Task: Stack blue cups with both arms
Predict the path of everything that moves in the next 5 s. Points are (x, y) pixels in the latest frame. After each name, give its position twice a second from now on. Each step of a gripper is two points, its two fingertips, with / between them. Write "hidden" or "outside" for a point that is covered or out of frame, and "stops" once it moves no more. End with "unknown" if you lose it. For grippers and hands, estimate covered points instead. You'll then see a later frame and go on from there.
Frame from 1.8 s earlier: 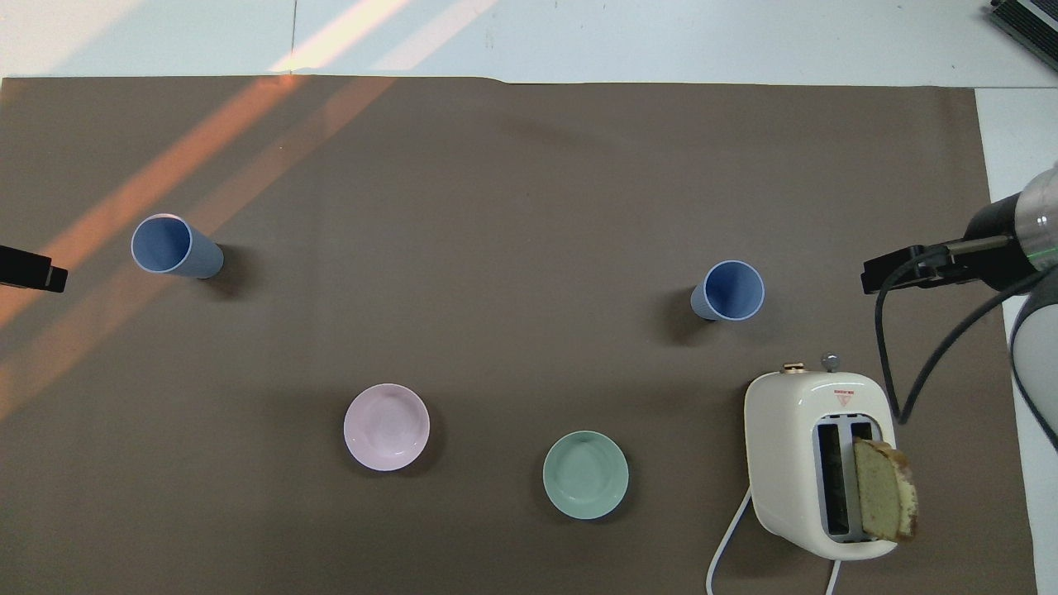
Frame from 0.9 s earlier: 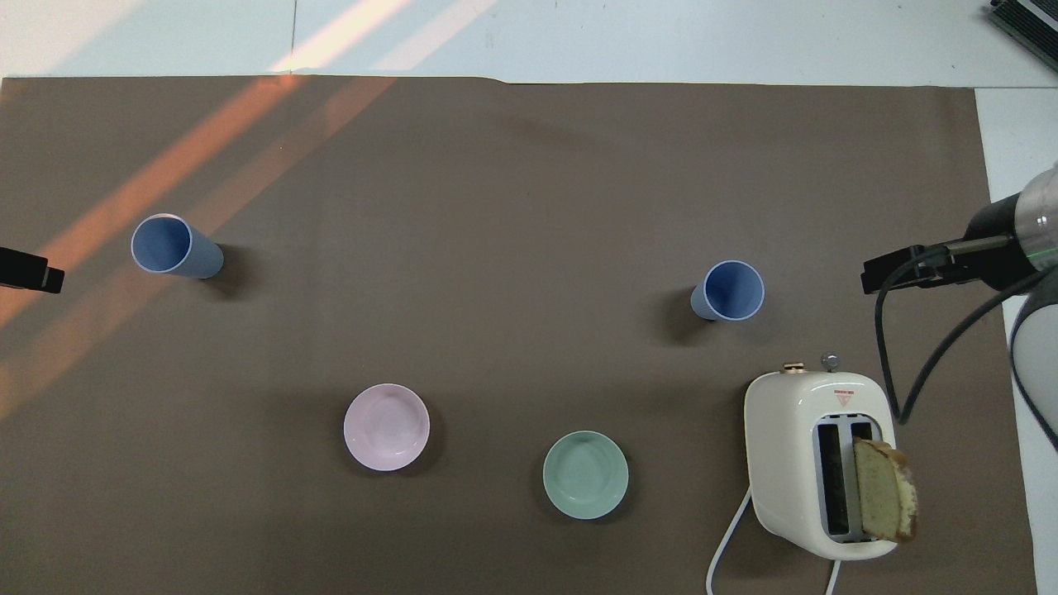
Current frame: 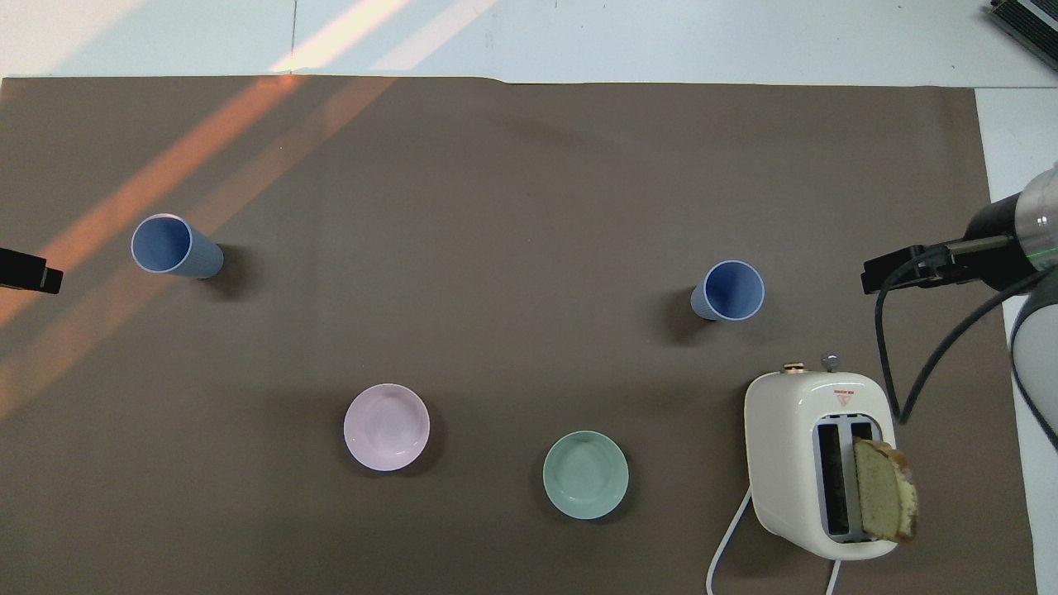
robot's left gripper: (48, 280)/outside (49, 280)/outside (52, 278)/outside (52, 275)/outside (41, 276)/outside (37, 275)/outside (30, 264)/outside (65, 237)/outside (123, 219)/(57, 210) (147, 224)/(88, 215) (159, 250)/(113, 243)

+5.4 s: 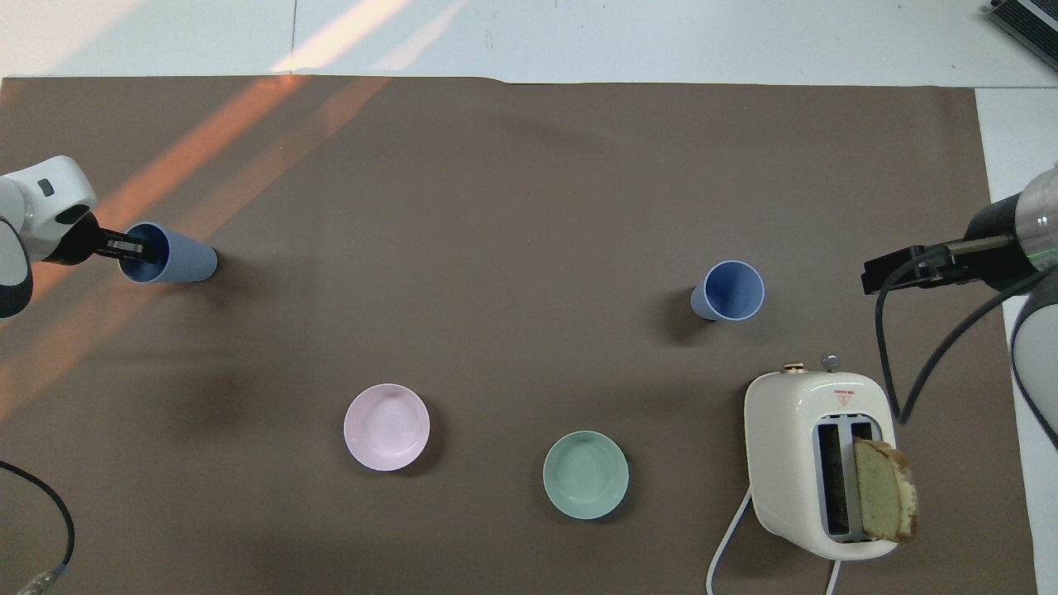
blue cup: (167, 256) (200, 247) (325, 259) (460, 300) (494, 309) stops
robot's left gripper: (151, 254)/(145, 253) (163, 240)/(160, 240) (324, 255)/(321, 255) (451, 308)/(448, 308) (483, 311)/(458, 313) (482, 302)/(422, 306) (341, 283)/(273, 280) (181, 271)/(104, 264) (85, 257)/outside (70, 274)/outside (68, 281)/outside
robot's right gripper: (959, 274)/(872, 282) (974, 274)/(887, 280) (996, 276)/(908, 279) (991, 275)/(903, 279) (991, 275)/(903, 279) (991, 275)/(903, 279) (974, 265)/(888, 269) (866, 255)/(795, 264) (816, 263)/(754, 271) (805, 273)/(746, 281) (779, 282)/(759, 285)

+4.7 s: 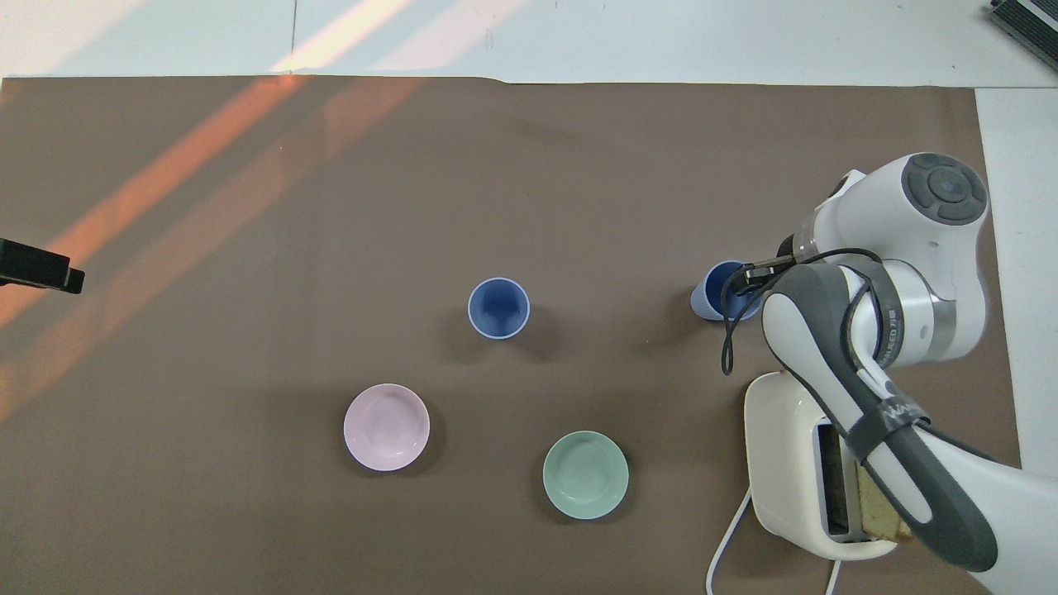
blue cup: (727, 293) (720, 290) (695, 272) (600, 270) (507, 280) (486, 289) (488, 294) (495, 302) stops
robot's right gripper: (797, 278)/(748, 285) (767, 282)/(763, 283) (756, 261)/(752, 262) (627, 269)/(622, 269) (563, 273)/(559, 273) (525, 284)/(521, 284) (534, 289)/(531, 288) (536, 289)/(533, 289) (571, 286)/(517, 283) (695, 247)/(619, 256) (864, 239)/(775, 250)

